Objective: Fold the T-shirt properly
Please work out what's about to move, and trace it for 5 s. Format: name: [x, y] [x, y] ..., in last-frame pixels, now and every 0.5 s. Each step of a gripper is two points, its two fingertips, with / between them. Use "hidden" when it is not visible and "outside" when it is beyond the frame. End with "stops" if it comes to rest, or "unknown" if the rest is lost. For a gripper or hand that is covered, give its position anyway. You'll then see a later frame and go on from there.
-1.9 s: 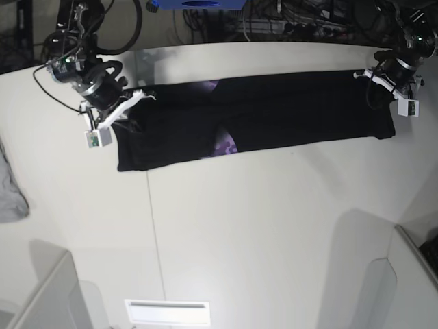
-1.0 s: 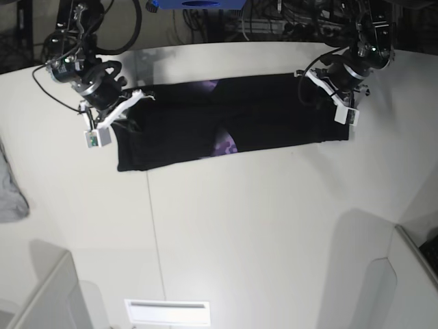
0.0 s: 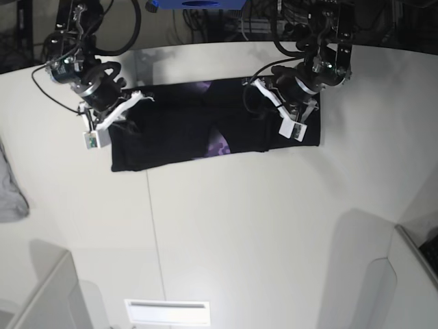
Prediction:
robot's left gripper: [252, 119]/[250, 118] [234, 124]/[231, 123] [229, 123]/[226, 122] [235, 125]/[218, 120] [201, 129]/[172, 113] [255, 126]/[255, 126] [330, 103]/[330, 103] [321, 118]/[321, 118] stops
robot's right gripper: [139, 137]/[139, 137] [139, 138]/[138, 138] [139, 137]/[139, 137] [138, 141]/[138, 141] [138, 142]/[138, 142] [133, 143]/[132, 143] [103, 158]/[103, 158] [104, 161]/[96, 150] [111, 142]/[98, 133] [139, 135]/[125, 129] [138, 135]/[133, 132]

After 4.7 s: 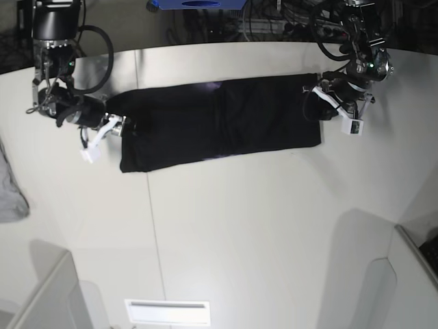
black T-shirt: [214, 121] [207, 124] [199, 127] [192, 128] [198, 126] [207, 125] [212, 124] [220, 121] [230, 118] [231, 117] [232, 115]
robot's left gripper: [320, 118]/[320, 118] [311, 119]/[311, 119] [274, 129]/[274, 129] [271, 129]/[271, 129] [263, 128]/[263, 128] [264, 126]/[264, 126] [264, 125]/[263, 125] [264, 121]/[264, 121] [266, 118]/[265, 118] [266, 118]/[266, 118] [302, 101]/[302, 101]
robot's right gripper: [146, 134]/[131, 129] [135, 135]/[134, 134] [126, 141]/[124, 141] [127, 154]/[125, 154] [147, 151]/[145, 152] [177, 149]/[175, 149] [186, 146]/[184, 146] [213, 131]/[211, 132] [228, 124]/[226, 125] [235, 122]/[233, 123] [242, 122]/[225, 125]

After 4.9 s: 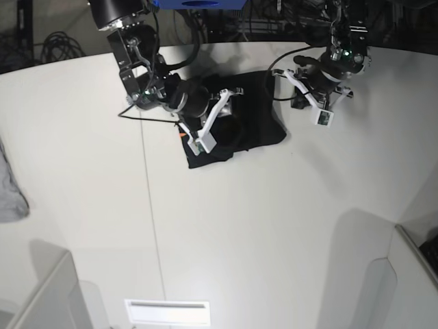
black T-shirt: [231, 115] [233, 115] [235, 116] [237, 116] [237, 116] [237, 116] [237, 114] [240, 112] [243, 111] stops
robot's left gripper: [291, 107]/[291, 107] [334, 95]/[334, 95] [360, 97]/[360, 97] [365, 97]/[365, 97] [366, 97]/[366, 97] [366, 97]/[366, 97] [366, 96]/[366, 96] [358, 101]/[358, 101] [355, 102]/[355, 102] [341, 116]/[316, 115] [304, 111]/[279, 113]
robot's right gripper: [243, 120]/[227, 123] [266, 120]/[247, 124] [280, 106]/[262, 112] [296, 99]/[279, 112] [222, 129]/[221, 129] [237, 105]/[236, 105] [279, 87]/[279, 87] [266, 146]/[266, 146] [278, 136]/[278, 136] [200, 162]/[200, 162] [182, 152]/[181, 152]

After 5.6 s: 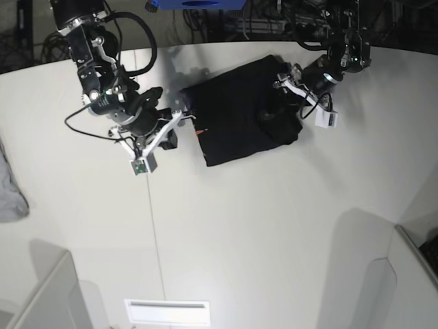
black T-shirt: [244, 110] [252, 105] [261, 103] [262, 112] [259, 124] [257, 135] [248, 140] [245, 144] [244, 140] [243, 136] [243, 136]
robot's left gripper: [283, 110]/[269, 111] [282, 108]/[278, 108] [287, 119]/[283, 117] [273, 128]/[271, 123] [269, 142]/[269, 137] [249, 152]/[249, 148] [236, 159]/[236, 154] [236, 165]/[237, 156] [224, 190]/[230, 158] [236, 242]/[234, 210] [312, 191]/[312, 191]
robot's right gripper: [175, 151]/[174, 151] [137, 142]/[137, 142] [134, 120]/[134, 120] [114, 95]/[114, 95] [120, 88]/[120, 88] [125, 89]/[124, 89] [124, 92]/[124, 92] [123, 97]/[123, 97] [124, 100]/[124, 100] [122, 99]/[121, 99] [91, 101]/[91, 101]

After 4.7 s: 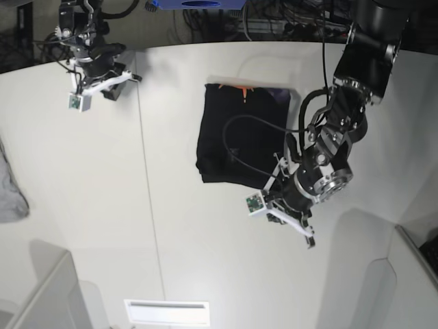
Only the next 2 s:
robot's left gripper: [270, 218]/[270, 218] [335, 162]/[335, 162] [351, 71]/[351, 70] outside outside
robot's right gripper: [110, 105]/[110, 105] [95, 86]/[95, 86] [99, 12]/[99, 13] outside outside

